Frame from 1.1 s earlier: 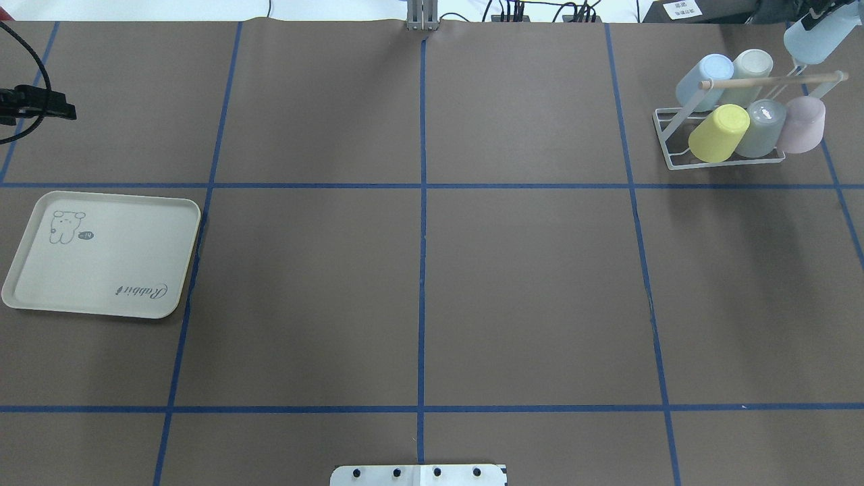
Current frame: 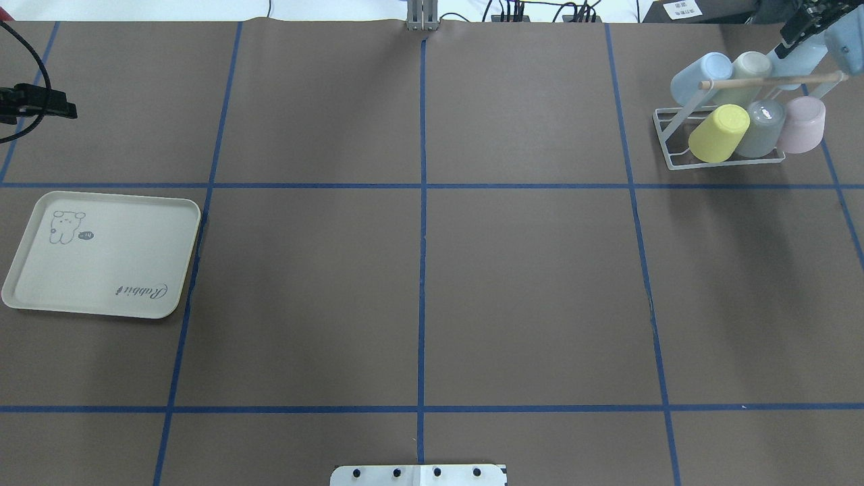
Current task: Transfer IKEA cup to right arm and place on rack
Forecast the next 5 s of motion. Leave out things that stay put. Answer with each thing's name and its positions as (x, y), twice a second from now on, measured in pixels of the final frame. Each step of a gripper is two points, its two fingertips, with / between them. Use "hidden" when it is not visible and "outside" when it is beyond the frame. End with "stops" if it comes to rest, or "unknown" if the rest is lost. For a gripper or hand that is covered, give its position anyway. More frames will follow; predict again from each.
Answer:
light blue cup: (797, 61) (794, 66) (787, 73) stops
robot's left gripper: (16, 116)/(71, 111) (17, 117)/(72, 112) (13, 120)/(68, 116) outside/(6, 139) outside outside outside outside outside outside outside
robot's right gripper: (779, 54)/(811, 46) (776, 57)/(815, 47) (777, 51)/(820, 40) (819, 19)/outside outside outside outside outside outside outside outside

